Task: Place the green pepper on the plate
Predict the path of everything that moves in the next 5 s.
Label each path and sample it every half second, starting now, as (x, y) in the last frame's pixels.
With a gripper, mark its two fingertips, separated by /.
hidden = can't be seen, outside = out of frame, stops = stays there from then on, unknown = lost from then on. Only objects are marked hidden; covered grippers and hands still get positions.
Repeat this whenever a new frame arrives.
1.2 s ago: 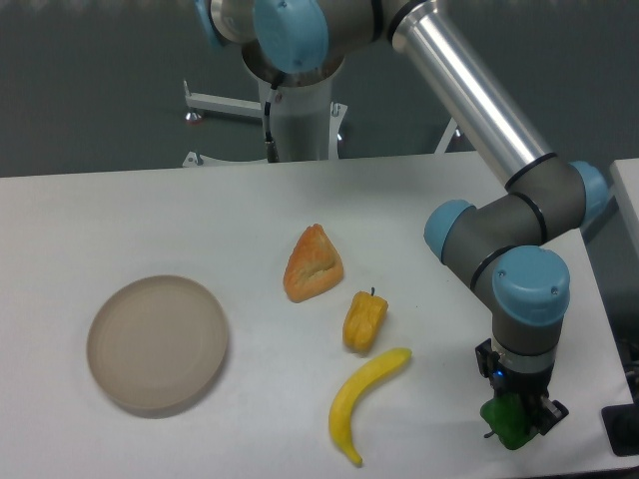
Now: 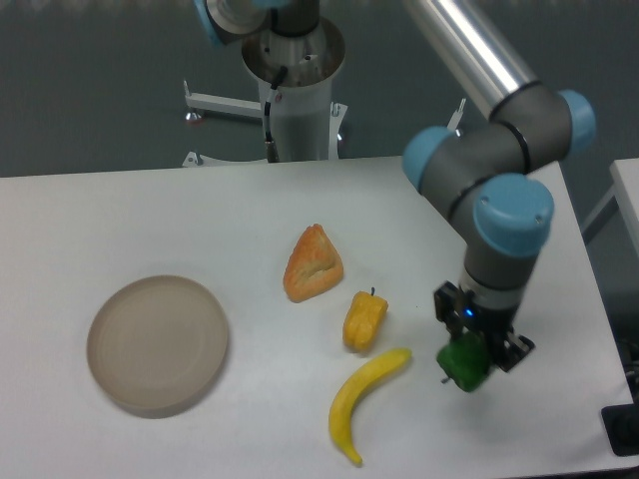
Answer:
green pepper: (467, 361) (363, 318) (255, 318) (185, 323) (162, 331) (147, 335) (146, 335) (146, 333) (144, 333) (147, 331) (149, 329)
gripper: (485, 366)/(467, 351) (384, 312)/(366, 301) (257, 304)/(238, 296) (178, 329)/(160, 321) (158, 335)/(142, 324) (158, 335)/(143, 324) (159, 334)/(143, 323) (158, 332)/(142, 322) (161, 334)/(136, 316) (184, 334)/(138, 304) (294, 326)/(239, 303)

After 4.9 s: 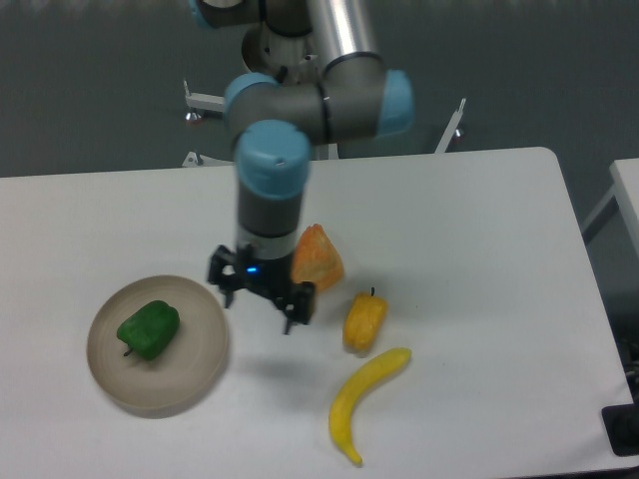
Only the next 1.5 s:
gripper: (282, 326)/(228, 303) (405, 331)/(348, 307) (473, 333)/(417, 307) (478, 335)/(421, 309)

